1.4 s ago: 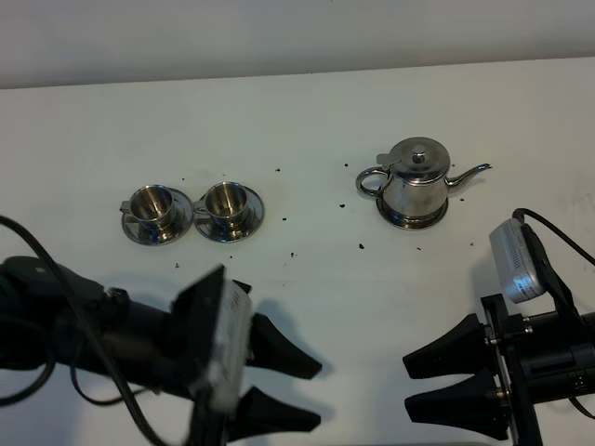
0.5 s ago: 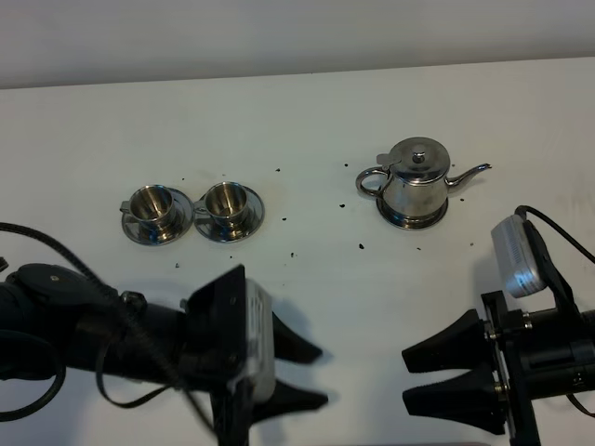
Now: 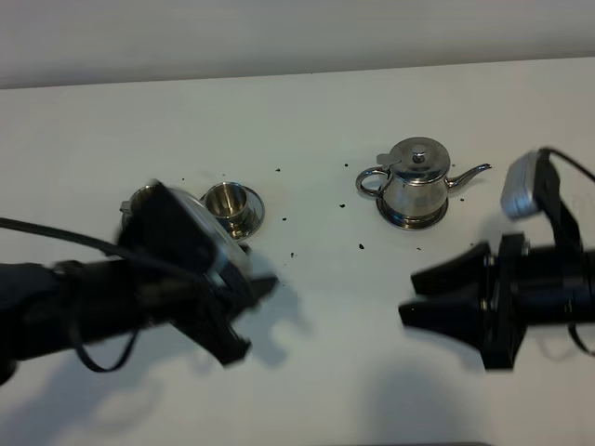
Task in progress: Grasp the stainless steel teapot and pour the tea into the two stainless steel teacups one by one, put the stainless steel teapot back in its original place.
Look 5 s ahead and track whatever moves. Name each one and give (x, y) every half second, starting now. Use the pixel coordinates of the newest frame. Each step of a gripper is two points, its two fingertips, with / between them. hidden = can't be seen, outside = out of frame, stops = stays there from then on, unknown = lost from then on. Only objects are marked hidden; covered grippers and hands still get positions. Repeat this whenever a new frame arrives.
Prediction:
left gripper: (250, 253)/(276, 282) (228, 210)/(255, 237) (207, 166)/(235, 192) (194, 142)/(223, 166) outside outside outside outside outside outside outside
right gripper: (413, 282)/(401, 314) (417, 245)/(402, 273) (422, 208)/(404, 233) (421, 175)/(398, 198) (411, 145)/(383, 172) (390, 106)/(361, 137) (355, 86)/(326, 118) (350, 85)/(320, 117) (350, 79)/(319, 109) (328, 63)/(297, 92) (334, 71)/(313, 99)

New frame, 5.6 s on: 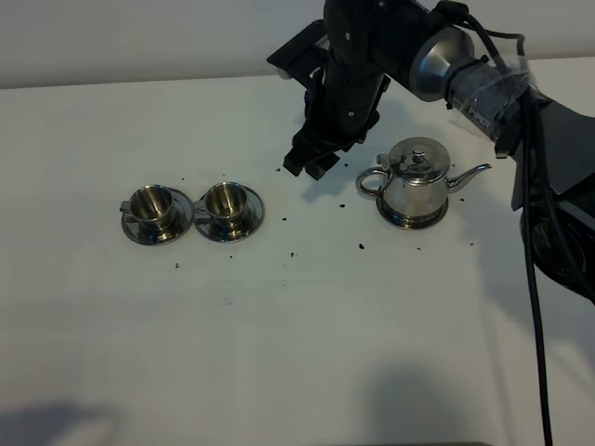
stainless steel teapot: (416, 182) (416, 182) (416, 182) (416, 183) (420, 187) (424, 192) stops
steel teapot saucer: (412, 203) (412, 203) (412, 203) (412, 204) (415, 207) (419, 211) (426, 214) stops
right gripper: (350, 140)/(317, 175) (359, 141)/(328, 177) (361, 159)/(332, 194) (365, 171)/(335, 204) (369, 202)/(342, 235) (390, 225)/(364, 258) (408, 237)/(384, 271) (411, 239)/(381, 271) (454, 215)/(424, 244) (498, 191)/(467, 218) (494, 194)/(466, 220)

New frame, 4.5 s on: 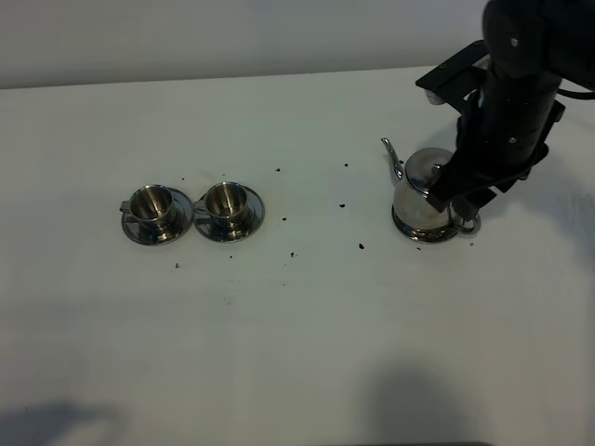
stainless steel teapot: (427, 192) (427, 192) (427, 192) (427, 192) (427, 192) (426, 189) (425, 188) (425, 174) (349, 140) (258, 148) (217, 153)
right gripper: (499, 190)/(469, 216) (494, 194)/(466, 220) (488, 198)/(463, 224) (483, 204)/(461, 227) (480, 209)/(463, 228) (472, 213)/(464, 222) (469, 214)/(462, 220) (469, 201)/(463, 208) (396, 160)/(390, 167) (306, 159)/(302, 168) (263, 152)/(261, 161)

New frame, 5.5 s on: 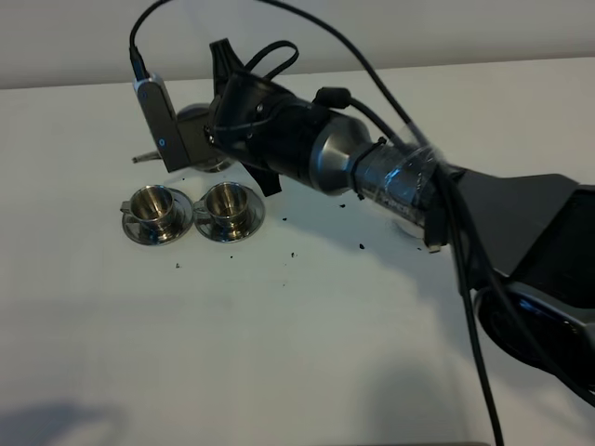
stainless steel teapot: (206, 140) (205, 147) (208, 151) (205, 148) (203, 145) (200, 142) (196, 138) (191, 134) (188, 132) (192, 134) (206, 143)
right gripper: (251, 130)/(251, 139) (245, 128)/(247, 138) (244, 125)/(246, 134) (238, 119)/(242, 126) (233, 112)/(237, 119) (227, 105)/(233, 112) (220, 98)/(226, 105) (211, 92)/(218, 98) (209, 91)/(216, 96) (216, 95)/(222, 101) (236, 109)/(241, 116)

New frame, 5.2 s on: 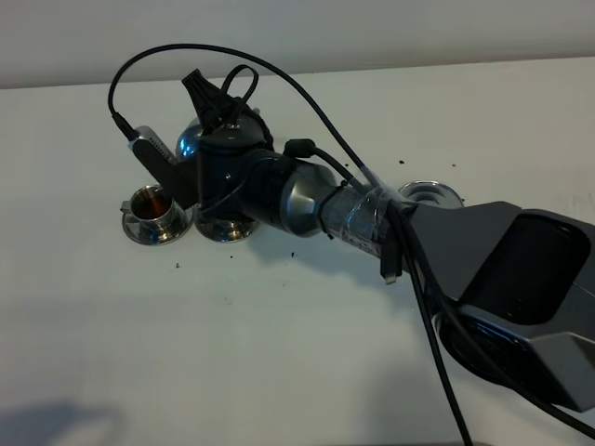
stainless steel teapot: (212, 146) (207, 144) (180, 228) (173, 243) (165, 259) (156, 235) (220, 213) (278, 192) (286, 178) (290, 168) (292, 158)
right gripper: (244, 114)/(248, 122) (251, 135)/(251, 144) (228, 235)/(224, 244) (223, 253)/(218, 262) (218, 271)/(212, 279) (208, 247)/(203, 256) (269, 221)/(265, 229) (324, 188)/(323, 197) (327, 161)/(328, 170) (329, 142)/(331, 150) (328, 129)/(331, 137)

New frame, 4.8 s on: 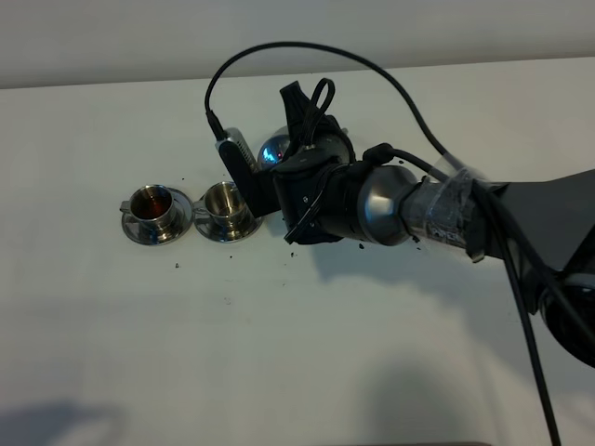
stainless steel teapot: (294, 161) (288, 154) (284, 149) (279, 141) (277, 136) (276, 132) (275, 128) (274, 124) (275, 123) (283, 138) (289, 161)
right gripper: (331, 133)/(334, 141) (320, 121)/(325, 129) (310, 113)/(315, 120) (300, 101)/(306, 107) (296, 93)/(302, 98) (294, 88)/(300, 93) (292, 84)/(298, 88) (290, 79)/(296, 84) (291, 79)/(297, 83) (309, 100)/(314, 106) (328, 133)/(332, 140)

